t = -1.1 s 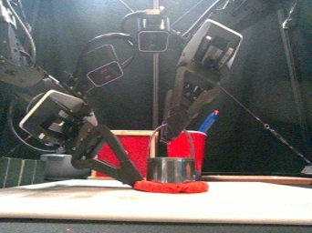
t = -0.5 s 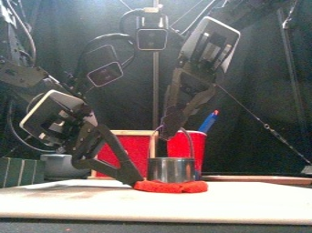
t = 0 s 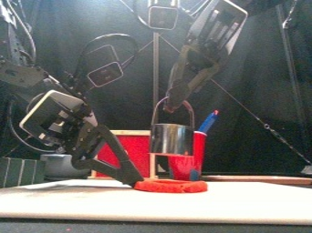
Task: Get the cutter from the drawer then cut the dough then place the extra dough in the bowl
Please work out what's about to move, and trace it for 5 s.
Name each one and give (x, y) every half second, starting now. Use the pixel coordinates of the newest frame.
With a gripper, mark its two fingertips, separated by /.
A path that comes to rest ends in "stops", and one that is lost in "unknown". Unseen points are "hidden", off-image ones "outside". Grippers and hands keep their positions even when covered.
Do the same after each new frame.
metal round cutter with handle: (172, 129) (199, 142) (226, 156) (242, 163) stops
red dough ring: (171, 186) (170, 186) (169, 185) (168, 184) (168, 184) (168, 184) (163, 176) (145, 133) (124, 93) (88, 110) (75, 136)
left gripper: (140, 185)/(143, 181) (142, 176)/(145, 172) (144, 167)/(146, 163) (147, 165)/(147, 162) (151, 174)/(149, 171) (154, 181)/(150, 178) (153, 169)/(150, 166) (145, 111)/(142, 110) (122, 77)/(119, 76) (90, 95)/(87, 95) (79, 120)/(76, 120)
right gripper: (171, 111)/(167, 109) (198, 120)/(191, 121) (224, 129)/(215, 134) (237, 132)/(227, 138) (230, 127)/(221, 133) (225, 123)/(217, 129) (225, 125)/(218, 130) (223, 129)/(218, 131) (223, 131)/(217, 135) (216, 130)/(209, 133) (203, 121)/(198, 124)

